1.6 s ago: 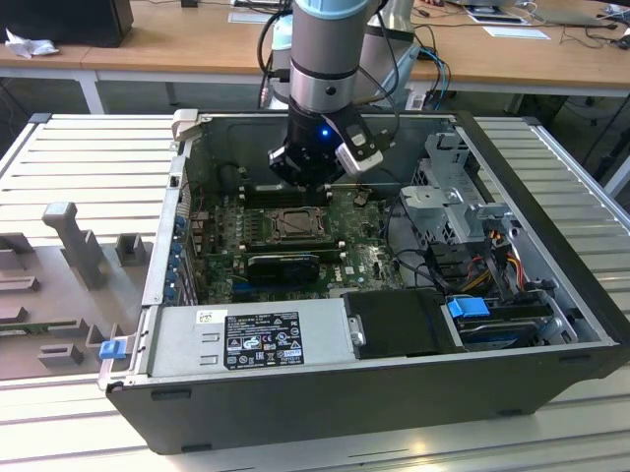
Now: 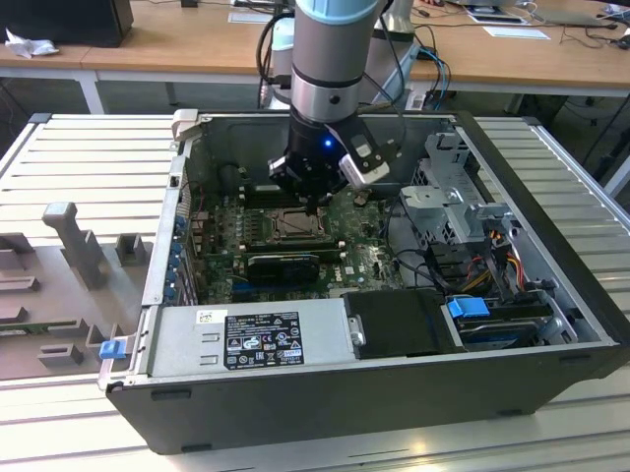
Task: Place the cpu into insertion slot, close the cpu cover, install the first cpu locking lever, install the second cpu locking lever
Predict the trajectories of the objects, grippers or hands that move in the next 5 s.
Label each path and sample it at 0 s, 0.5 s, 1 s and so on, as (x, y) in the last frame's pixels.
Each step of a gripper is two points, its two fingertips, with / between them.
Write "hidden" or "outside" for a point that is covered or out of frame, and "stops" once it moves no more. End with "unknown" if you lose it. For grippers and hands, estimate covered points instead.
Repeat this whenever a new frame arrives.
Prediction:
metal cpu locking lever: (296, 227) (296, 228) (296, 229) (296, 230) (295, 231) (295, 233) (295, 236) stops
gripper: (312, 225)/(312, 225) (310, 233)/(310, 233) (310, 240)/(310, 240) (304, 241)/(304, 241) (296, 244)/(295, 244) (291, 250)/(291, 251) (279, 252)/(278, 252) (276, 252)/(276, 252) (274, 251)/(273, 251) (271, 251)/(271, 251) (271, 241)/(271, 241)

